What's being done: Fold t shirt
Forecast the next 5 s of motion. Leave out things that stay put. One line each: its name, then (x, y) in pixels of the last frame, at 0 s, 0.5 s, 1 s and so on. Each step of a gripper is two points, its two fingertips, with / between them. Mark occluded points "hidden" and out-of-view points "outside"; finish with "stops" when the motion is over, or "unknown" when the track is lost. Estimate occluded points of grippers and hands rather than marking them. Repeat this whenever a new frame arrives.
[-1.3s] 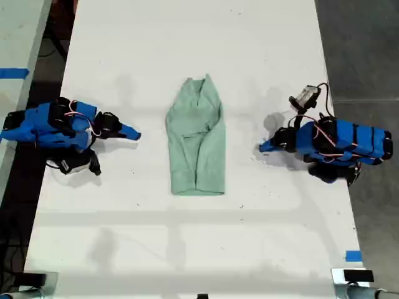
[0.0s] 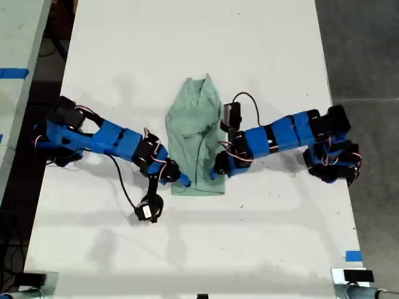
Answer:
green t-shirt: (197, 139) (195, 143) (192, 148) (191, 151) (191, 151) (191, 148) (193, 129) (195, 121) stops
robot's left gripper: (171, 184)/(186, 185) (175, 188)/(175, 188) (171, 189)/(171, 189) (169, 181)/(169, 181) (169, 187)/(170, 187) (169, 186)/(170, 186) (176, 107)/(178, 106) (147, 47)/(147, 46) (122, 116)/(122, 116) (126, 164)/(126, 164) (132, 154)/(137, 152)
robot's right gripper: (224, 173)/(235, 173) (226, 176)/(236, 176) (215, 180)/(216, 180) (208, 171)/(212, 171) (214, 190)/(226, 190) (205, 180)/(207, 180) (206, 103)/(211, 105) (248, 72)/(252, 74) (274, 125)/(275, 126) (270, 157)/(271, 157) (271, 166)/(274, 166)

